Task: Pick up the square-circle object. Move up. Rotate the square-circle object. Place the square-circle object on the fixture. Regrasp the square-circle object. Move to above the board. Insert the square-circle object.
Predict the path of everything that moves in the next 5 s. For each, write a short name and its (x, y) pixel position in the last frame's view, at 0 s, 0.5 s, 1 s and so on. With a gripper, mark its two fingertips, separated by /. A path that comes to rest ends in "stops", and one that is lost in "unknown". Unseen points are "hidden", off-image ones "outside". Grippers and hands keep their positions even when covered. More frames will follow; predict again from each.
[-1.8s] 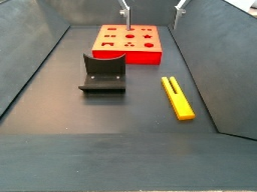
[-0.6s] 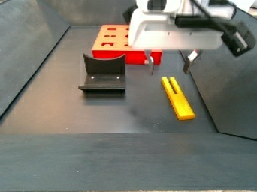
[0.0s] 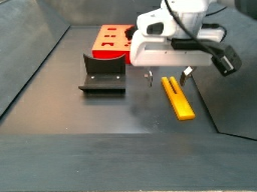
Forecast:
yellow two-pronged square-circle peg: (177, 99) (177, 99) (173, 99) (170, 98) (168, 97) (173, 85) (173, 74) (164, 73) (155, 71) (150, 68) (148, 64)
gripper: (151, 85)/(179, 84) (152, 90)/(179, 89) (159, 90)/(171, 89) (159, 88)/(171, 88) (157, 86)/(169, 85) (160, 74)/(173, 74) (157, 63)/(171, 63) (157, 61)/(172, 64) (157, 60)/(171, 65) (159, 59)/(170, 66) (161, 59)/(168, 67)

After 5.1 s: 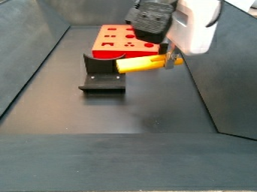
yellow two-pronged square-circle peg: (148, 63) (149, 60) (149, 57) (153, 56) (157, 55) (161, 54) (162, 62) (160, 74) (158, 81) stops
gripper: (161, 59)/(167, 67) (164, 59)/(165, 67) (166, 59)/(162, 66) (168, 60)/(160, 65) (170, 61)/(158, 64) (171, 62)/(157, 63) (171, 68)/(157, 68) (168, 81)/(155, 81) (171, 90)/(148, 90) (175, 81)/(145, 81) (179, 66)/(147, 65)

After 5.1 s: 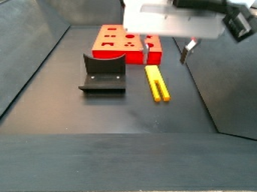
gripper: (180, 63)/(147, 62) (178, 61)/(150, 66) (174, 59)/(154, 70) (169, 57)/(159, 72) (164, 56)/(165, 73) (158, 56)/(171, 73) (154, 57)/(176, 72) (150, 58)/(180, 70) (148, 61)/(181, 68) (148, 63)/(181, 65) (148, 72)/(179, 74)

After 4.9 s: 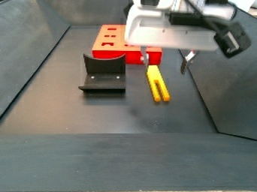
yellow two-pronged square-circle peg: (157, 83) (157, 83) (160, 82) (161, 72) (163, 59) (166, 39) (165, 20) (152, 10) (136, 5) (124, 9) (114, 11)
gripper: (148, 70)/(180, 71) (147, 83)/(176, 85) (151, 91)/(168, 92) (154, 82)/(167, 83) (155, 69)/(169, 70) (158, 49)/(174, 50) (158, 27)/(175, 29) (142, 17)/(159, 19) (127, 13)/(144, 16) (115, 17)/(132, 19) (105, 25)/(122, 26)

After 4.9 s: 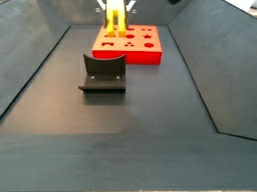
yellow two-pronged square-circle peg: (116, 11) (106, 9) (104, 25) hidden hidden hidden hidden (104, 61) stops
gripper: (107, 25)/(124, 26) (98, 25)/(114, 24) (96, 40)/(112, 40) (98, 62)/(112, 61) (97, 76)/(110, 76) (87, 72)/(116, 72) (83, 51)/(115, 51) (93, 47)/(126, 46) (113, 47)/(145, 47) (129, 44)/(159, 48) (133, 38)/(157, 43)

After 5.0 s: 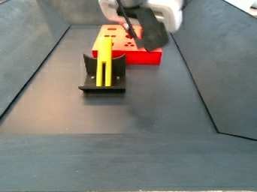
gripper: (133, 38)/(157, 43) (135, 38)/(154, 45) (138, 40)/(150, 45) (140, 42)/(145, 43) (138, 42)/(140, 42) (128, 42)/(127, 43) (119, 43)/(117, 43) (112, 43)/(108, 43) (107, 43)/(102, 43) stops

